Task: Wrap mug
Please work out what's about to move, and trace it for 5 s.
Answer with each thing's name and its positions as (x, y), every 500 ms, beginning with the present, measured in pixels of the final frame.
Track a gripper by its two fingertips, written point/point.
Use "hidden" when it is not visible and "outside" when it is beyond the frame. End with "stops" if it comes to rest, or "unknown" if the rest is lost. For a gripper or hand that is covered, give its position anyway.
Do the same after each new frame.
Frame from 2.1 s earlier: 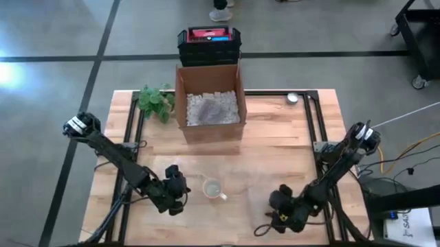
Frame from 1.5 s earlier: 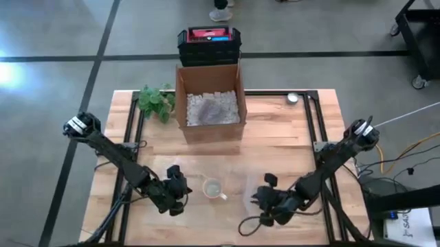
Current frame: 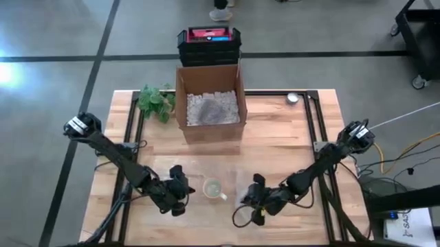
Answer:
clear bubble wrap sheet: (203, 195) (195, 195) stops
left gripper: (195, 190)/(195, 191) (199, 191)/(199, 192) (206, 190)/(206, 192) (214, 187)/(213, 191) (212, 187)/(212, 189) (212, 187)/(212, 189) (207, 182)/(207, 184) (205, 179)/(205, 181) (209, 183)/(209, 184) (212, 185)/(212, 187) (211, 185)/(211, 187)
right gripper: (241, 200)/(241, 202) (218, 192)/(218, 194) (206, 186)/(206, 188) (208, 186)/(208, 188) (206, 174)/(206, 182) (207, 184)/(207, 189) (207, 186)/(207, 189) (207, 187)/(207, 190) stops

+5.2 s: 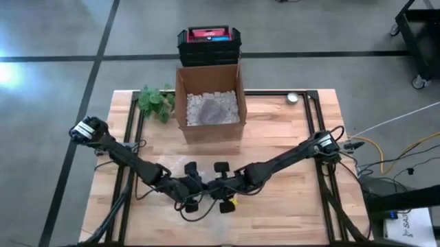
clear bubble wrap sheet: (192, 195) (192, 195) (192, 195) (192, 195) (192, 195) (192, 195) (196, 195) (206, 195) stops
left gripper: (211, 185)/(211, 187) (208, 186)/(208, 188) (206, 187)/(206, 189) (199, 186)/(198, 188) (159, 178)/(157, 185) (158, 175)/(156, 180) (174, 183)/(174, 185) (198, 187)/(198, 188) (210, 188)/(210, 190) (210, 188)/(210, 190) (206, 188)/(205, 191)

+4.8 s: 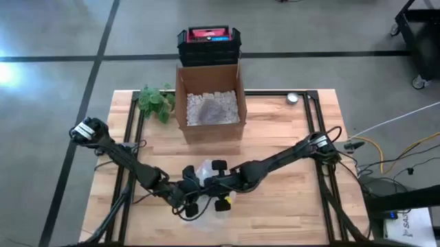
left gripper: (210, 188)/(210, 191) (199, 187)/(199, 192) (202, 185)/(201, 195) (206, 186)/(204, 195) (209, 190)/(208, 194) (208, 187)/(207, 196) (194, 190)/(191, 200) (198, 188)/(197, 192) (211, 189)/(211, 191) (213, 188)/(213, 191) (207, 196)/(207, 199)

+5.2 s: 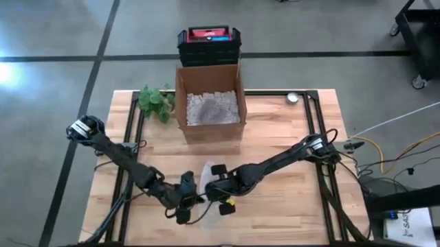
left gripper: (205, 200)/(204, 202) (217, 189)/(217, 191) (215, 188)/(215, 191) (213, 187)/(213, 190) (208, 175)/(208, 177) (209, 192)/(209, 194) (207, 196)/(207, 199) (209, 192)/(209, 194) stops

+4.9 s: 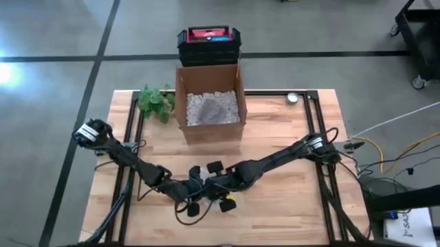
left gripper: (213, 189)/(213, 192) (205, 194)/(205, 196) (201, 197)/(201, 199) (209, 195)/(209, 197) (217, 193)/(217, 195) (217, 193)/(217, 195) (217, 193)/(217, 195) (214, 191)/(214, 194) (213, 183)/(211, 192) (216, 183)/(214, 190) (217, 185)/(217, 188)
right gripper: (205, 190)/(206, 193) (204, 192)/(205, 194) (205, 193)/(206, 195) (211, 191)/(212, 195) (217, 190)/(219, 196) (216, 197)/(218, 201) (216, 200)/(217, 203) (211, 195)/(211, 197) (210, 195)/(211, 197) (210, 195)/(210, 197) (210, 190)/(211, 194)

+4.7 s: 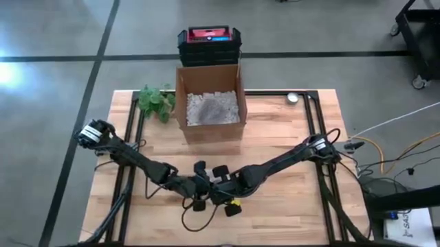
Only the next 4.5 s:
clear bubble wrap sheet: (216, 188) (216, 188) (216, 188) (215, 188) (214, 188) (214, 187) (216, 188) (221, 191) stops
left gripper: (217, 185)/(217, 189) (217, 185)/(217, 188) (217, 185)/(217, 188) (217, 185)/(217, 188) (208, 186)/(208, 189) (210, 183)/(210, 186) (216, 184)/(216, 187) (222, 188)/(222, 190) stops
right gripper: (210, 195)/(210, 197) (210, 187)/(212, 193) (210, 190)/(210, 193) (208, 195)/(208, 197) (206, 197)/(207, 199) (207, 197)/(207, 199) (208, 197)/(209, 200) (215, 198)/(216, 201) (226, 204)/(227, 208) (221, 204)/(222, 207)

